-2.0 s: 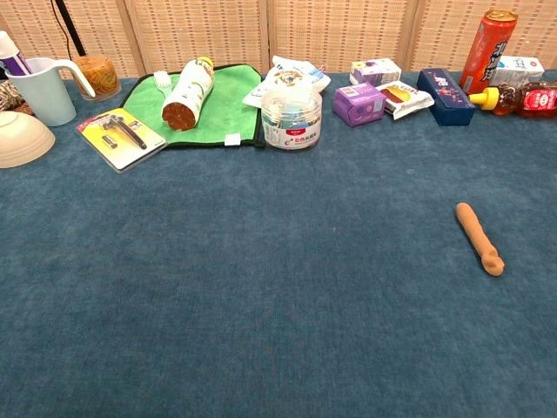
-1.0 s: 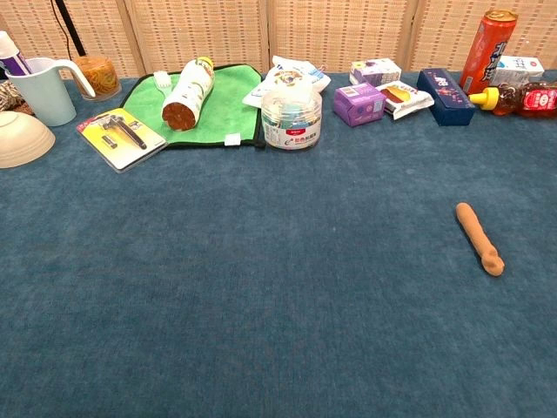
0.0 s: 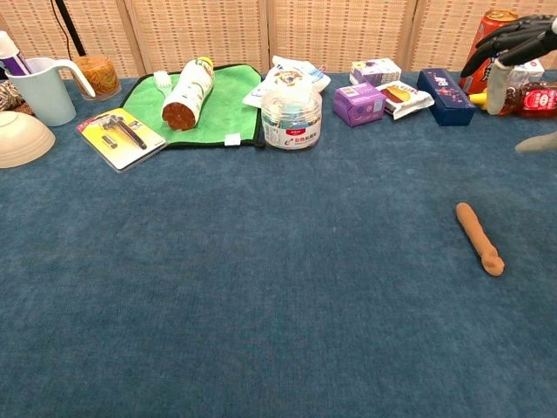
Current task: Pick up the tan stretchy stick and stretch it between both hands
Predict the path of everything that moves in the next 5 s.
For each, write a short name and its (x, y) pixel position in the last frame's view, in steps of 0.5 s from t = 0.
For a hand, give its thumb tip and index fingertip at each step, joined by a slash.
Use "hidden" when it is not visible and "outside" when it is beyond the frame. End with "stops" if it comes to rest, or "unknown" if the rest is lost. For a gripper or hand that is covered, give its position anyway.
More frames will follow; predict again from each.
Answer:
tan stretchy stick: (480, 239) (480, 239) (480, 239) (480, 239) (480, 239) (480, 239) (482, 242) (483, 242) (485, 240) (490, 217) (496, 194)
right robot hand: (518, 148)/(493, 111) (494, 180)/(469, 155) (475, 190)/(456, 178) (476, 202)/(455, 191) (482, 215)/(454, 203) (482, 225)/(449, 211) (482, 229)/(464, 216) (486, 228)/(487, 212) (490, 225)/(494, 209) (499, 205)/(506, 185) (508, 188)/(523, 168)

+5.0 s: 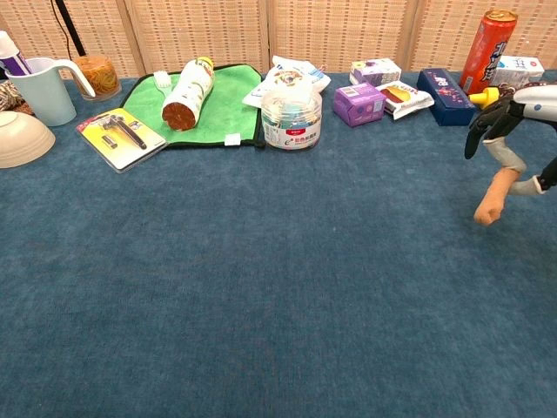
tan stretchy stick: (496, 194) (496, 170) (464, 147) (423, 134) (393, 123) (376, 116) (362, 112) (352, 107) (348, 103) (347, 100) (348, 98)
left robot hand: outside (0, 144)/(63, 63) (91, 134)/(137, 80) (166, 144)/(203, 95) (230, 144)/(264, 95) (271, 142)/(303, 94) (303, 132)/(330, 89) (321, 130)/(337, 94) (330, 124)/(340, 92) (331, 119)/(327, 93) (330, 117)/(322, 94)
right robot hand: (508, 188)/(523, 168) (507, 172)/(531, 153) (466, 159)/(502, 141) (430, 150)/(462, 134) (401, 141)/(430, 123) (385, 134)/(415, 119) (371, 131)/(402, 115) (362, 126)/(394, 111) (359, 123)/(391, 107) (362, 119)/(395, 104) (366, 116)/(399, 101)

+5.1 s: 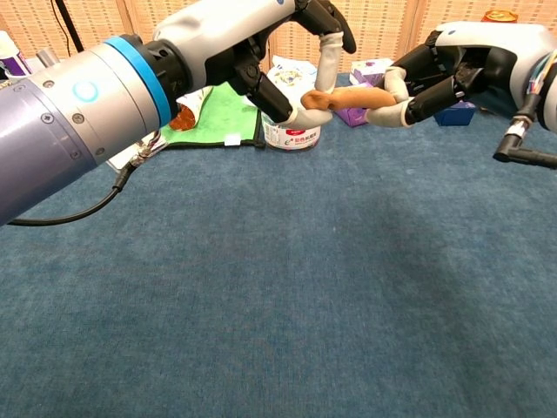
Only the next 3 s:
tan stretchy stick: (348, 98) (349, 98) (354, 89) (370, 79) (394, 88) (428, 108) (451, 119)
left robot hand: (330, 117)/(321, 94) (324, 114)/(312, 93) (315, 101)/(298, 86) (291, 62)/(251, 63) (255, 43)/(211, 45) (204, 26)/(155, 26) (159, 15)/(107, 15)
right robot hand: (367, 116)/(400, 100) (375, 116)/(408, 99) (392, 107)/(427, 91) (413, 110)/(448, 94) (435, 116)/(470, 102) (459, 129)/(494, 114) (478, 137)/(512, 123)

